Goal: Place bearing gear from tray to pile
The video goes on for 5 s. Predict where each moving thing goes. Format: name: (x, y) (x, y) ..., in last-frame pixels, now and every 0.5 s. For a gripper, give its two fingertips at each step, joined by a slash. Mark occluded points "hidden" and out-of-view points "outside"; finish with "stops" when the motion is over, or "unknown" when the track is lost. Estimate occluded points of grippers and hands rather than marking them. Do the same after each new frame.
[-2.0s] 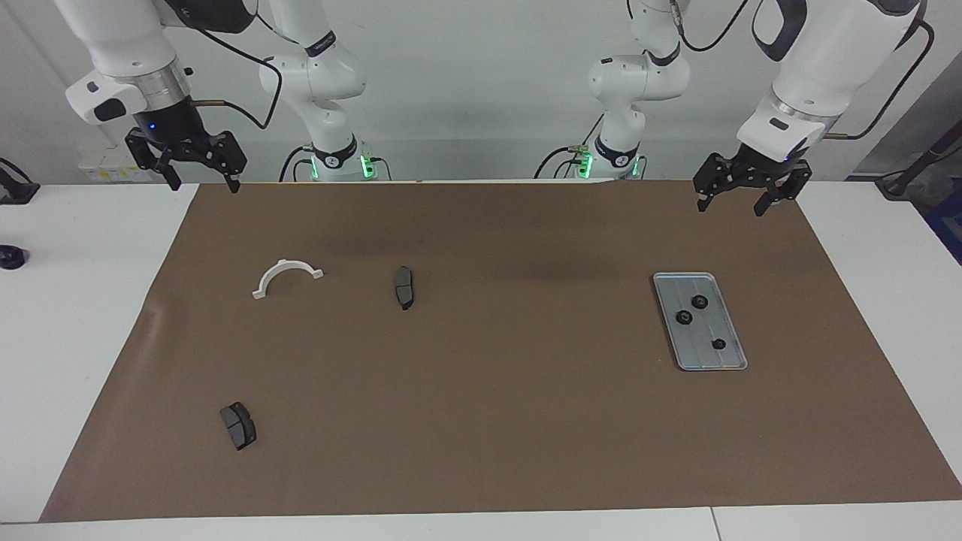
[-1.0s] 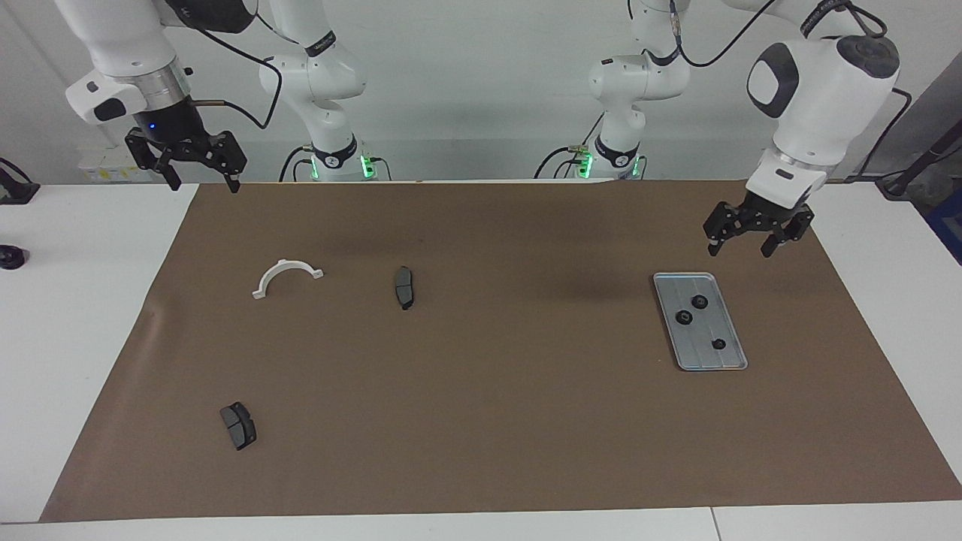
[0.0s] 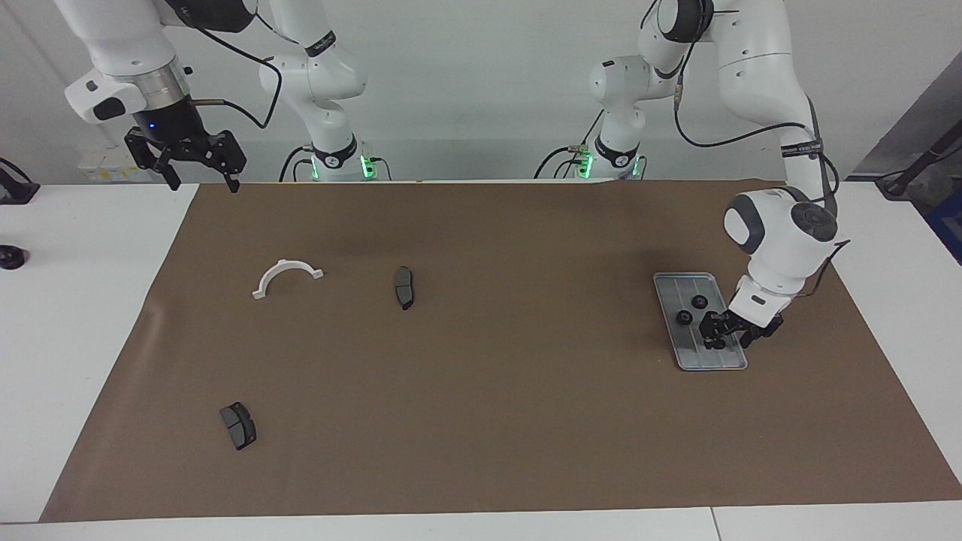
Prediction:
small black bearing gear: (719, 344) (719, 344) (719, 344) (717, 344) (653, 336) (525, 327) (491, 345) stops
robot's left gripper: (710, 348)/(744, 346) (711, 348)/(728, 347) (713, 348)/(725, 348) (718, 347)/(729, 347) (654, 342)/(666, 342) (514, 329)/(524, 329) (485, 349)/(495, 348) (475, 349)/(504, 347) (564, 331)/(606, 321) (680, 328)/(724, 325) (683, 323)/(723, 323)
robot's right gripper: (177, 186)/(232, 189) (177, 186)/(232, 189) (169, 183)/(224, 186) (173, 182)/(227, 186) (172, 183)/(225, 189) (174, 191)/(228, 195) (180, 204)/(232, 210) (198, 208)/(248, 212) (202, 214)/(254, 217) (268, 262)/(323, 266) (369, 346)/(423, 349)

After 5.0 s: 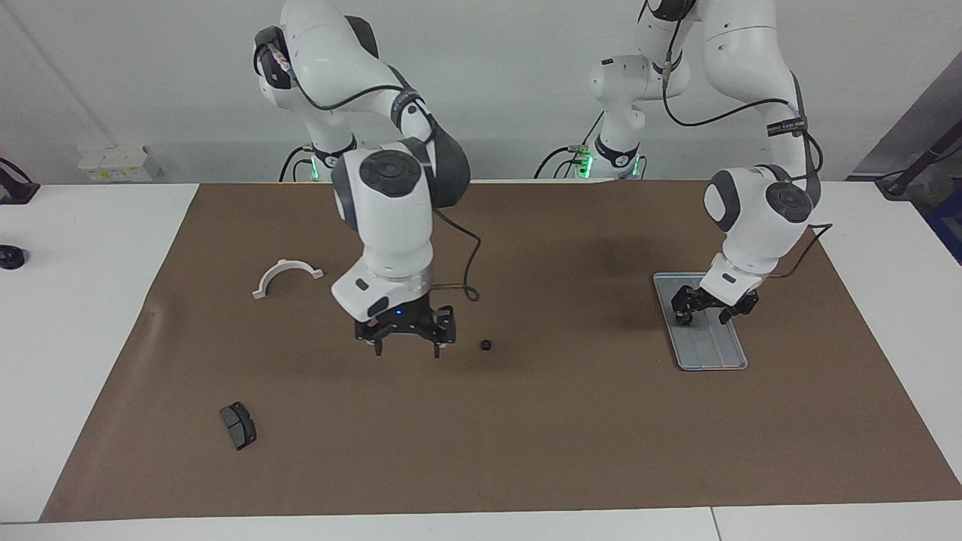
small black bearing gear: (486, 344) (486, 344) hidden hidden (486, 344) (486, 344) (486, 344) (486, 344) (483, 345) (435, 362) (336, 374)
black bearing gear: (684, 317) (684, 317) (687, 316) (697, 312) (703, 308) (703, 307) (703, 307) (703, 307) (695, 308) (645, 313) (530, 332)
robot's left gripper: (682, 322)/(722, 322) (680, 322)/(702, 323) (679, 322)/(694, 322) (687, 321)/(702, 322) (703, 309)/(719, 310) (702, 310)/(718, 310) (701, 310)/(717, 311) (700, 310)/(716, 311) (695, 311)/(711, 311) (643, 317)/(659, 317) (514, 340)/(529, 339)
robot's right gripper: (380, 351)/(433, 353) (470, 363)/(518, 363) (466, 365)/(511, 366) (456, 352)/(497, 359) (470, 344)/(504, 348) (468, 345)/(495, 348) (475, 347)/(494, 349) (479, 346)/(493, 348) (482, 345)/(492, 346) (432, 365)/(443, 367) (320, 373)/(332, 374)

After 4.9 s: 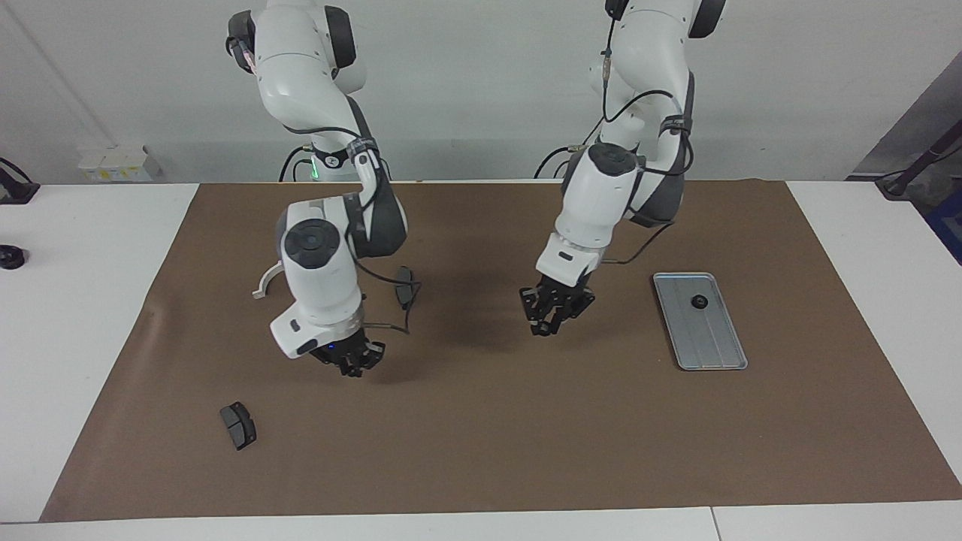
small black bearing gear: (352, 373) (278, 380) (287, 382) stops
black bearing gear: (541, 328) (487, 349) (487, 350) (488, 352) (489, 353) (489, 353) (489, 353) (489, 353) (486, 354) (482, 356) (430, 377)
robot's left gripper: (534, 334)/(550, 333) (480, 355)/(496, 354) (478, 356)/(493, 355) (478, 355)/(495, 354) (524, 329)/(565, 322) (659, 325)/(698, 313) (701, 316)/(735, 305) (692, 311)/(715, 305) (691, 311)/(710, 305) stops
robot's right gripper: (343, 372)/(355, 373) (271, 378)/(283, 380) (273, 377)/(297, 381) (286, 375)/(329, 385) (383, 363)/(425, 369) (458, 342)/(499, 343) (473, 347)/(507, 346) (471, 354)/(499, 353) (475, 353)/(497, 352) (477, 354)/(492, 354) (427, 377)/(443, 378)

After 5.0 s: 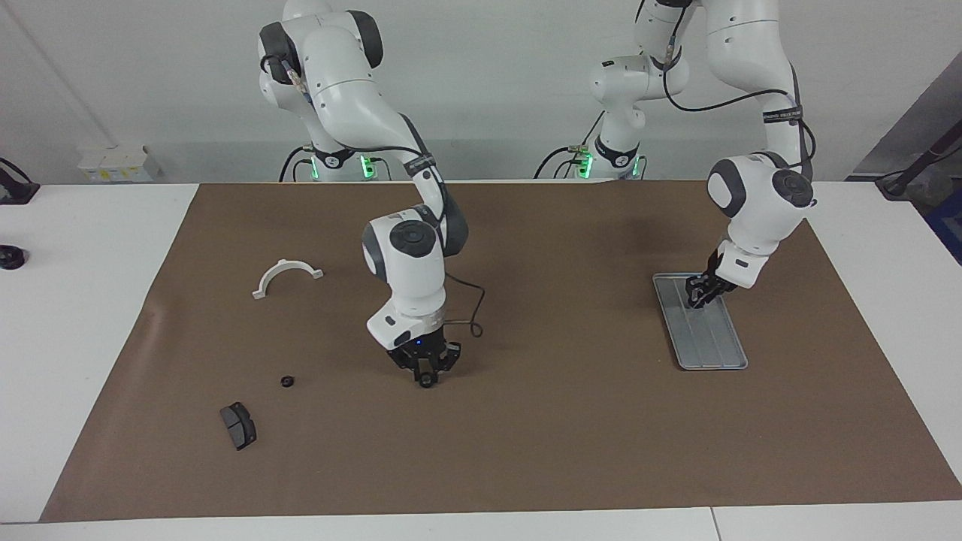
black bearing gear: (425, 379) (339, 371) (323, 354) (328, 340) stops
black bearing gear: (697, 302) (696, 301) (695, 301) (693, 306) (640, 315) (532, 333) (482, 350) stops
robot's left gripper: (693, 306)/(707, 303) (691, 305)/(711, 300) (689, 303)/(702, 300) (700, 305)/(713, 303) (642, 315)/(658, 314) (507, 338)/(522, 336) (471, 351)/(485, 350) (462, 351)/(496, 347) (545, 340)/(587, 333) (651, 304)/(700, 305) (716, 281)/(765, 289)
robot's right gripper: (420, 378)/(436, 379) (331, 369)/(347, 372) (316, 349)/(330, 353) (317, 331)/(338, 339) (304, 326)/(342, 340) (300, 353)/(342, 364) (332, 355)/(376, 361) (368, 350)/(413, 352) (391, 351)/(435, 350) (452, 361)/(491, 357) (470, 358)/(501, 353)

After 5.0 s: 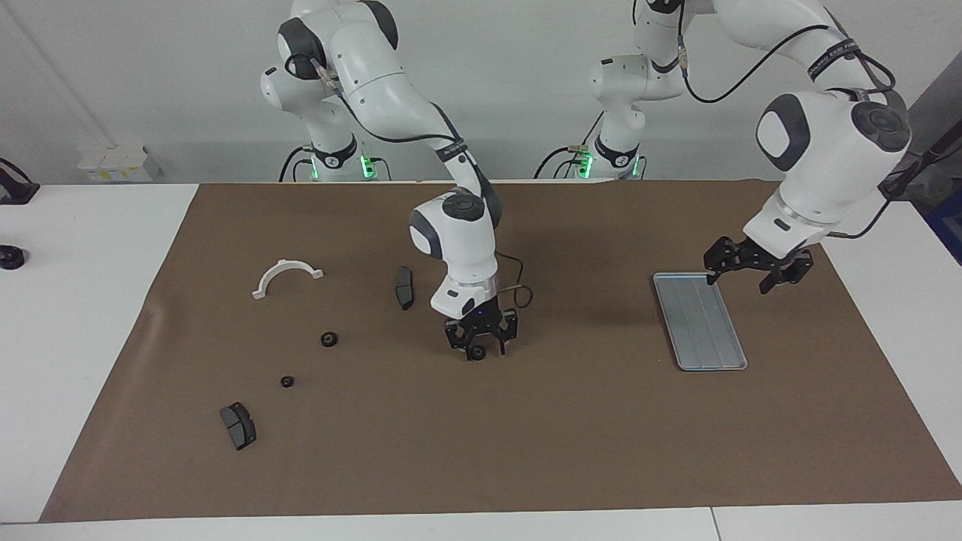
black bearing gear: (476, 352) (476, 352) (474, 353) (420, 380) (341, 406) (322, 412) stops
robot's left gripper: (710, 282)/(760, 289) (755, 264)/(806, 269) (717, 218)/(770, 222) (706, 207)/(757, 210) (706, 192)/(757, 194) stops
robot's right gripper: (469, 358)/(501, 353) (468, 357)/(488, 355) (469, 357)/(484, 355) (410, 385)/(427, 385) (327, 409)/(345, 409) (307, 411)/(331, 412) (293, 387)/(339, 389) (256, 315)/(308, 322) (196, 243)/(249, 248) (190, 222)/(243, 226) (200, 221)/(253, 223)

